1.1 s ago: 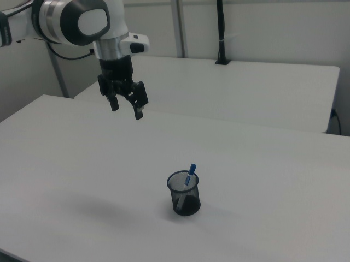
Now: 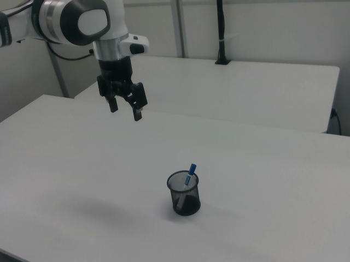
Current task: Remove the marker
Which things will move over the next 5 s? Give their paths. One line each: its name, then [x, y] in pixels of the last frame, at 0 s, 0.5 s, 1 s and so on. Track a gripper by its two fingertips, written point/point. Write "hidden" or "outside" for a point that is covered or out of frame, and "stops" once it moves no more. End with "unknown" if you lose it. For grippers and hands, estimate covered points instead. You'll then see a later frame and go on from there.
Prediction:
blue and white marker: [186, 187] [186, 187] [186, 187] [186, 187] [186, 187] [186, 187] [186, 187] [185, 186] [185, 186] [183, 171] [181, 152]
gripper: [138, 119]/[117, 112] [138, 120]/[117, 113] [149, 120]/[128, 112] [180, 140]/[160, 132] [195, 158]/[177, 150] [197, 164]/[179, 158] [200, 166]/[183, 161] [198, 168]/[188, 165] [197, 167]/[190, 165] [197, 166]/[192, 165] [211, 142]/[205, 141]

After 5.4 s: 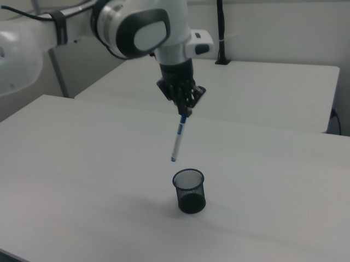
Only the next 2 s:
blue and white marker: [179, 136] [137, 140] [112, 160] [104, 181] [107, 188]
gripper: [190, 116]/[184, 114] [143, 112]/[138, 110] [125, 143]/[120, 142] [113, 166]/[108, 165] [130, 170]/[118, 169]

